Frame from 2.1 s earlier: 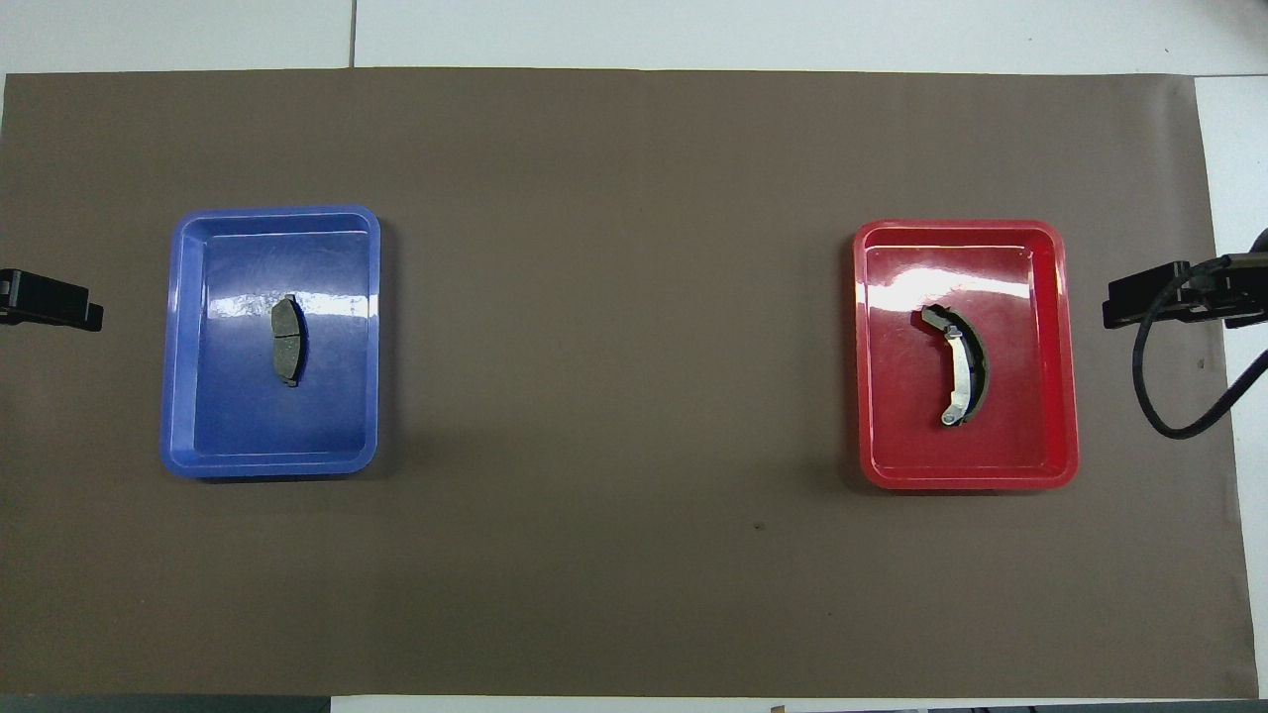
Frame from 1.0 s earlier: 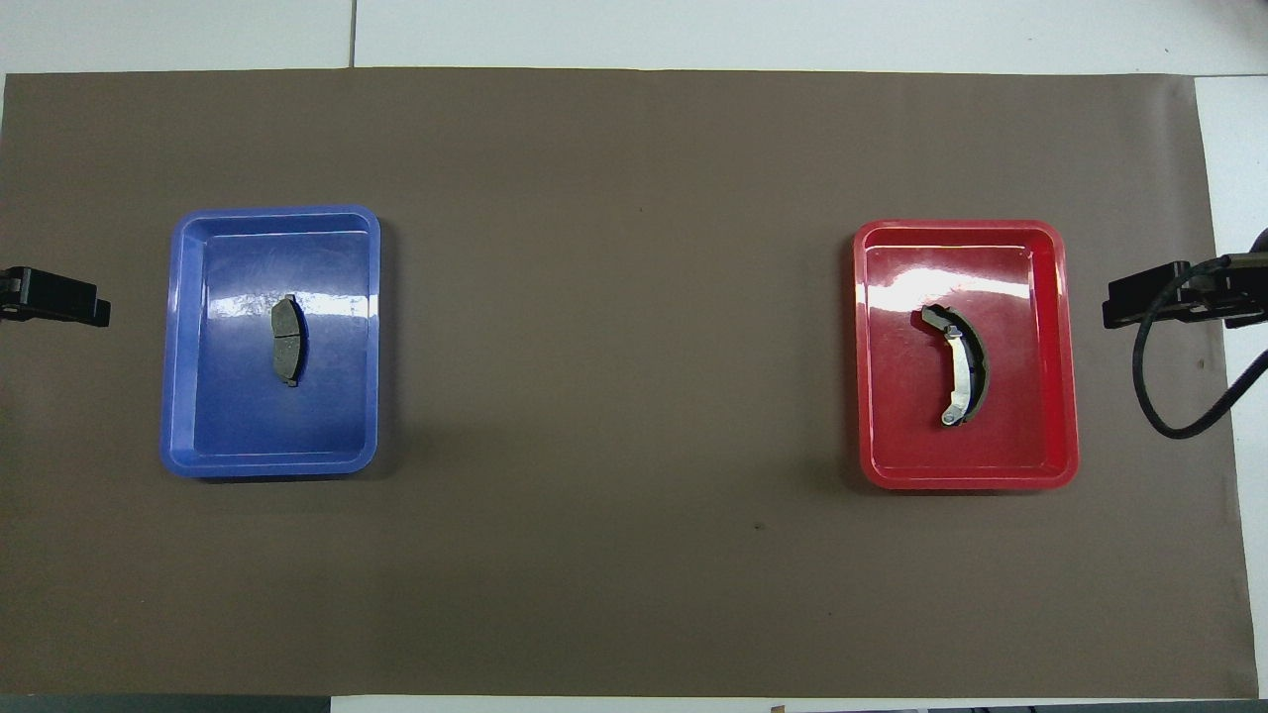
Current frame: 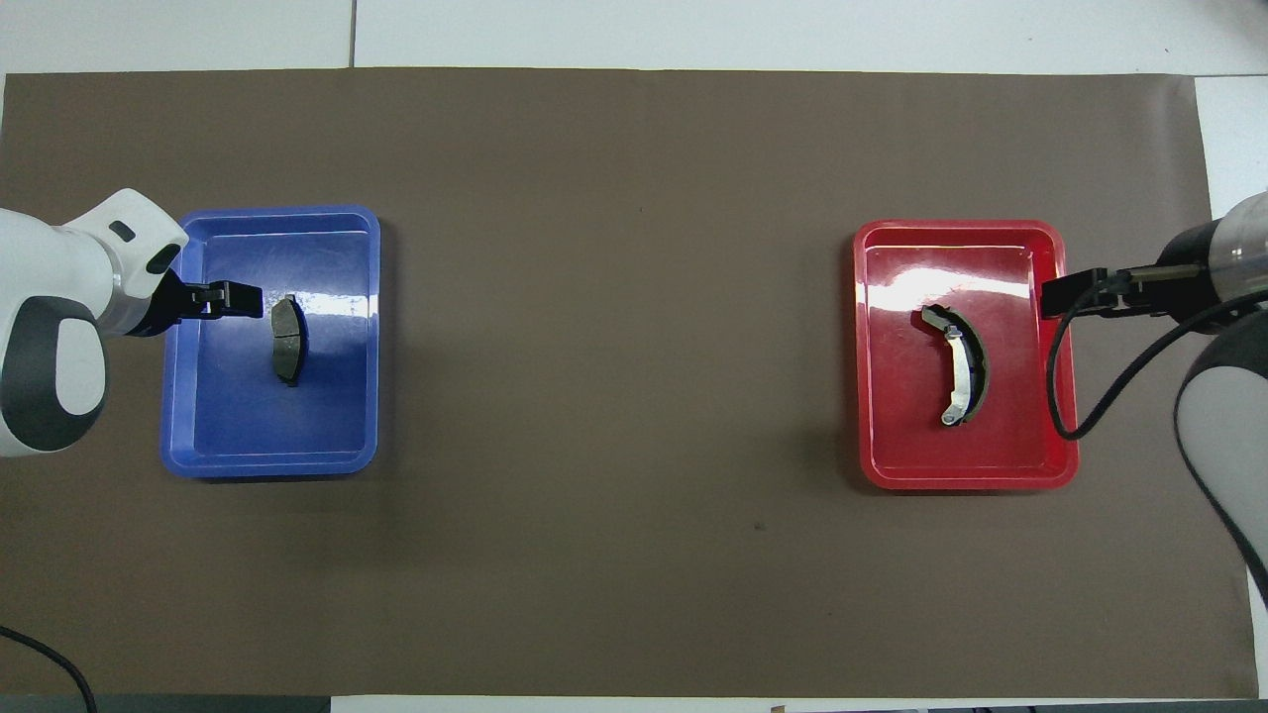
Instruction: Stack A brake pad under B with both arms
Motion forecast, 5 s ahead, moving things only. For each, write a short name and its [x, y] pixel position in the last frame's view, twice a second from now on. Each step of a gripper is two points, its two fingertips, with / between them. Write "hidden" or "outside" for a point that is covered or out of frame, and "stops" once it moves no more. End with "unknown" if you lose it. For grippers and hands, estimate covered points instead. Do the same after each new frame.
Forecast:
small dark brake pad: [287, 341] [287, 341] [287, 341] [283, 342] [283, 327] [368, 314] [490, 334] [582, 356] [599, 365] stops
curved silver and black brake shoe: [959, 364] [959, 364] [959, 364] [959, 364] [959, 364] [959, 364] [955, 356] [946, 341] [911, 342] [860, 339] [750, 337]
robot's left gripper: [244, 302]/[166, 310] [283, 319]/[211, 329] [298, 327]/[231, 337] [286, 330]/[253, 335] [285, 320]/[255, 324] [359, 293]/[327, 294] [532, 325]/[500, 325] [598, 344]/[569, 346] [614, 354]/[579, 358] [548, 304]/[478, 316] [368, 268]/[287, 273]
robot's right gripper: [1153, 302]/[1050, 305] [1039, 312]/[957, 316] [1002, 334]/[930, 342] [1002, 345]/[934, 356] [1002, 349]/[937, 359] [997, 353]/[938, 362] [975, 359]/[945, 364] [971, 331]/[938, 338] [934, 333]/[901, 340] [902, 329]/[869, 336] [776, 324]/[743, 331]

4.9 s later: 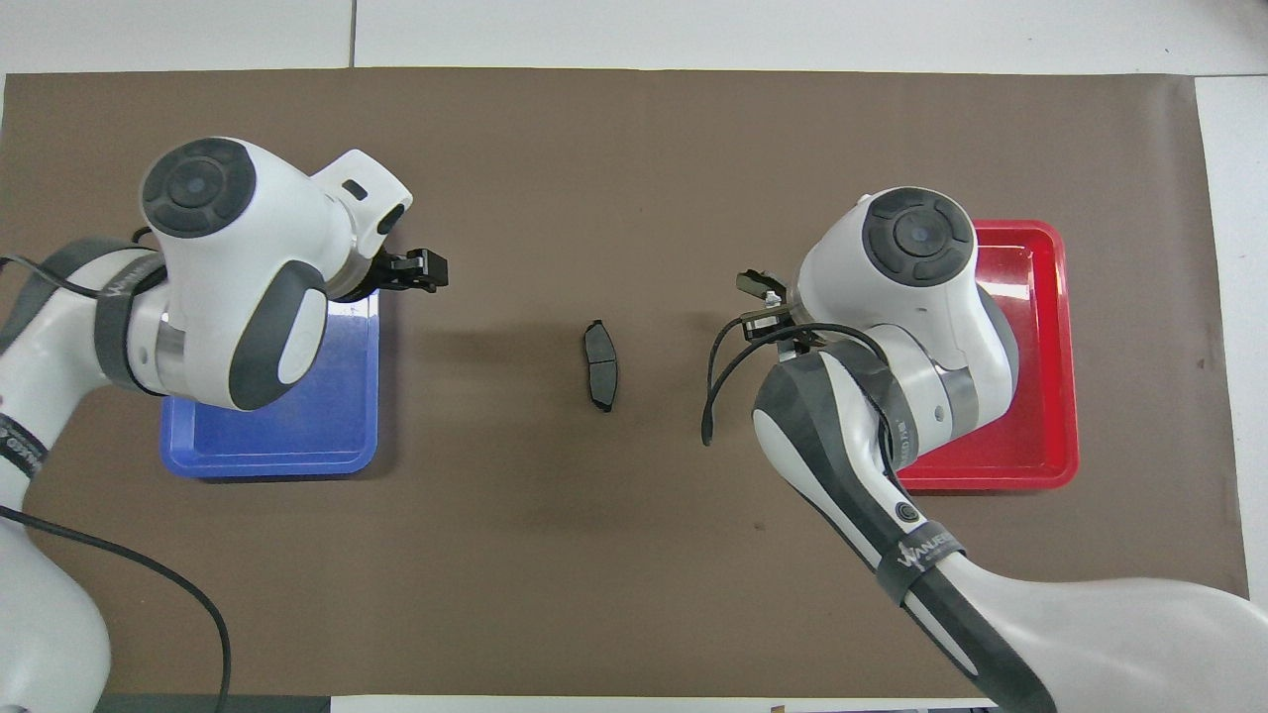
curved silver and black brake shoe: [781, 335] [662, 346] hidden hidden hidden hidden hidden [602, 366] stops
robot's left gripper: [421, 276]/[342, 284] [212, 247]/[121, 250] [67, 275]/outside [66, 316]/outside [68, 319]/outside [58, 321]/outside [53, 303]/outside stops
robot's right gripper: [812, 327]/[779, 333] [688, 334]/[655, 340] [643, 353]/[611, 356] [637, 362]/[605, 365] [632, 360]/[600, 362] [634, 359]/[603, 361] [634, 359]/[603, 361] [647, 361]/[591, 364] [722, 299]/[647, 296] [925, 243]/[832, 236] [1132, 283]/[1023, 272]

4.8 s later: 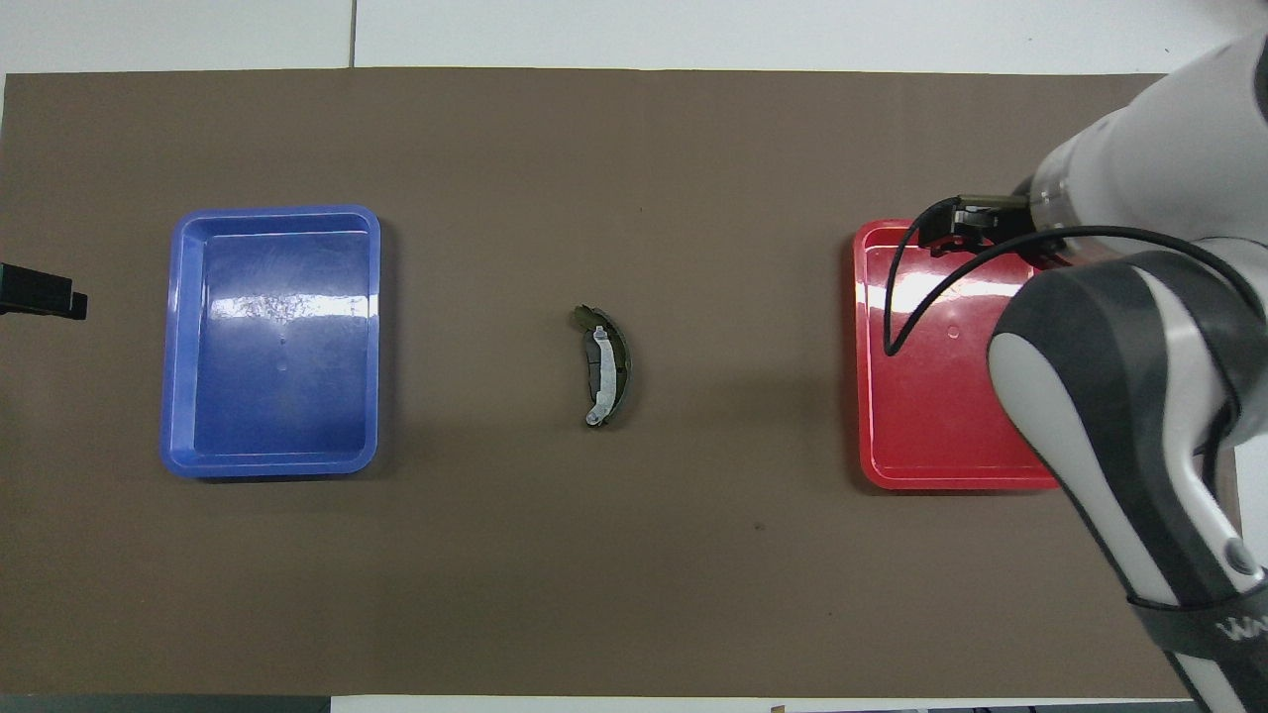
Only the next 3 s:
robot's right gripper: [1047, 255]/[946, 246] [1227, 332]/[1109, 320] outside/[1157, 338] outside/[1149, 344] [1263, 350]/[1143, 344] outside/[1160, 327] outside/[1164, 320]

